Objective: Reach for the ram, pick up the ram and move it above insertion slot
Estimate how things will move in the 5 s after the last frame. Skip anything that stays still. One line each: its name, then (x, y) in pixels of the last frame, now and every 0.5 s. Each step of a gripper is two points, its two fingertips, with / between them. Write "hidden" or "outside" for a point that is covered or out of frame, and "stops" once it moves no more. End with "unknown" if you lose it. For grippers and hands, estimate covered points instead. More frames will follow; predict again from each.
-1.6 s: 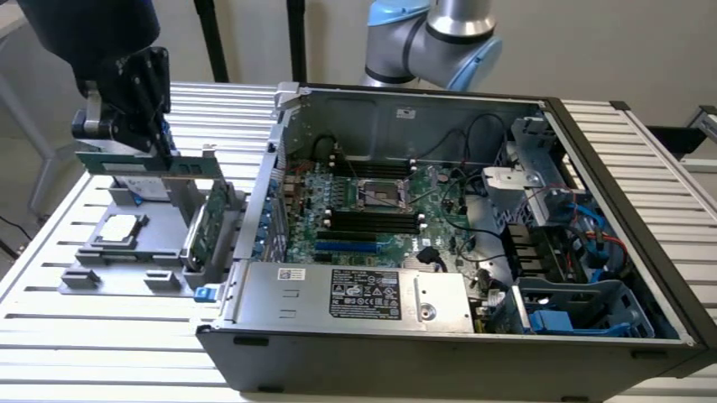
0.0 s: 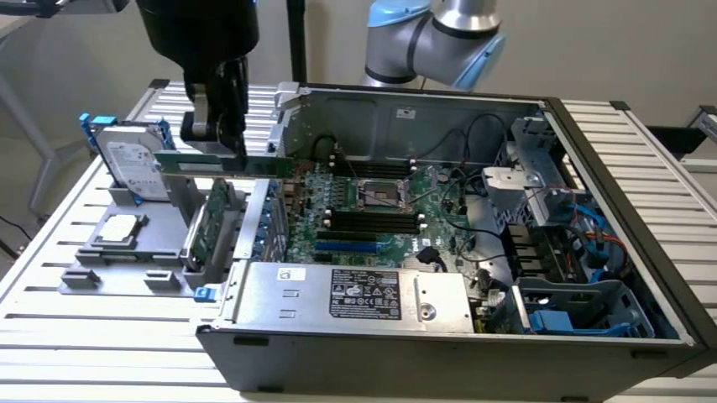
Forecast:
green RAM stick: (224, 166) (248, 167) (271, 169) (293, 169) (311, 165) (329, 161) (347, 157) (360, 151) (367, 144) (374, 137) (377, 134)
gripper: (243, 166)/(243, 169) (268, 167)/(267, 170) (291, 169)/(291, 172) (315, 172)/(315, 175) (337, 173)/(338, 176) (356, 170)/(356, 172) (369, 163)/(369, 165) (379, 155)/(379, 158) (385, 147)/(386, 149) (390, 140)/(391, 142) (393, 135)/(393, 137)

